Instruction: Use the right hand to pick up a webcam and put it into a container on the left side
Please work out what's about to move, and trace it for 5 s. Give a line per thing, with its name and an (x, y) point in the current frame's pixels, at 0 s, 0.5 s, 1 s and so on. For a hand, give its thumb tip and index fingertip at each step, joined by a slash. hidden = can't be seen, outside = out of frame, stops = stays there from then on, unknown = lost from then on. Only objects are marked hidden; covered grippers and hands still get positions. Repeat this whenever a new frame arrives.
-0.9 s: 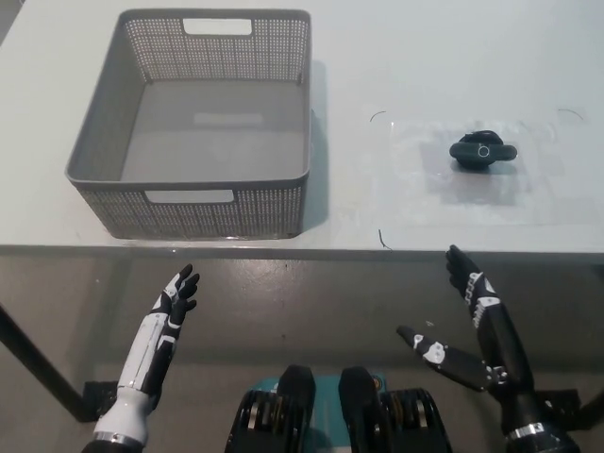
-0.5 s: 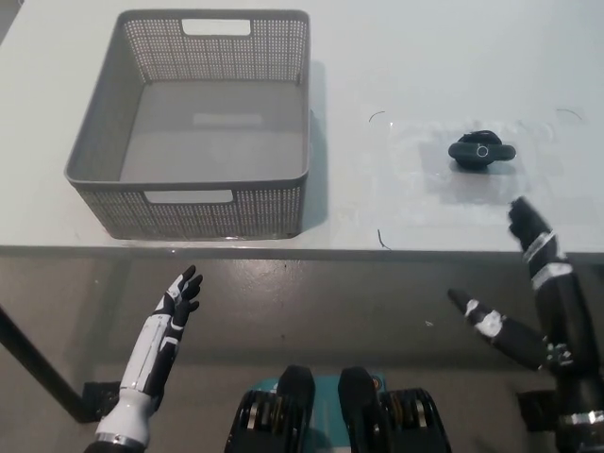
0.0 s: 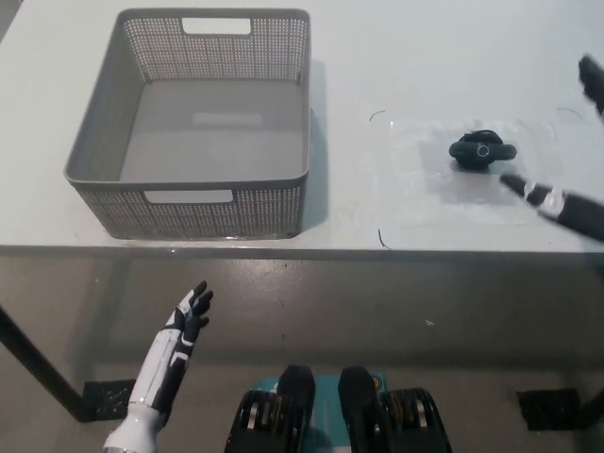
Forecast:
black webcam: (483, 150) (483, 150) (483, 150) (483, 150) (483, 150) (483, 150) (485, 152) (483, 135) (496, 52) hidden hidden
left robot hand: (207, 318)/(205, 282) (219, 337)/(219, 301) (217, 337)/(218, 301) (217, 335)/(221, 299) (220, 335)/(225, 294) (225, 331)/(228, 287) (227, 323)/(231, 278) (229, 320)/(232, 276) (230, 318)/(232, 273) (233, 319)/(234, 274) (240, 325)/(242, 280)
right robot hand: (501, 177)/(585, 57) (470, 66)/(524, 0) (460, 59)/(483, 11) (465, 121)/(481, 64) (456, 158)/(469, 104) (455, 176)/(466, 122) (471, 171)/(473, 130) (483, 154)/(477, 115) (495, 77)/(493, 31) outside outside

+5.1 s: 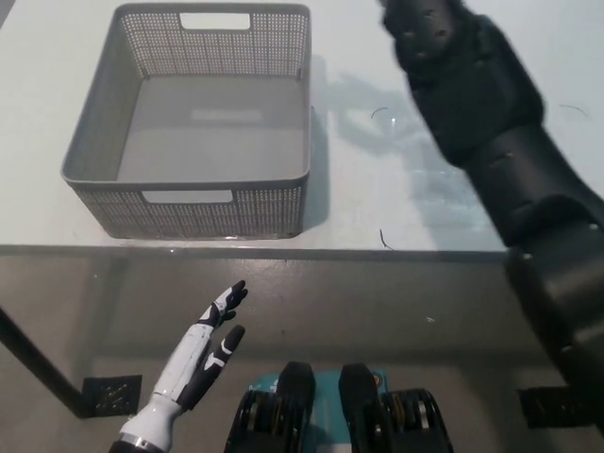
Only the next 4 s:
black webcam: hidden (167, 1) (143, 69) (156, 139) (171, 146) (186, 153) stops
left robot hand: (242, 327)/(243, 281) (251, 330)/(252, 284) (252, 338)/(253, 291) (249, 375)/(249, 329) (251, 379)/(250, 330) (257, 383)/(255, 331) (269, 398)/(259, 341) (267, 401)/(260, 347) (253, 401)/(252, 356)
right robot hand: outside (174, 11)/(165, 0) (156, 91)/(136, 37) (166, 157)/(147, 106) (177, 155)/(172, 97) (177, 149)/(195, 70) (190, 67)/(228, 0) (288, 78)/(358, 19) (396, 197)/(468, 93)

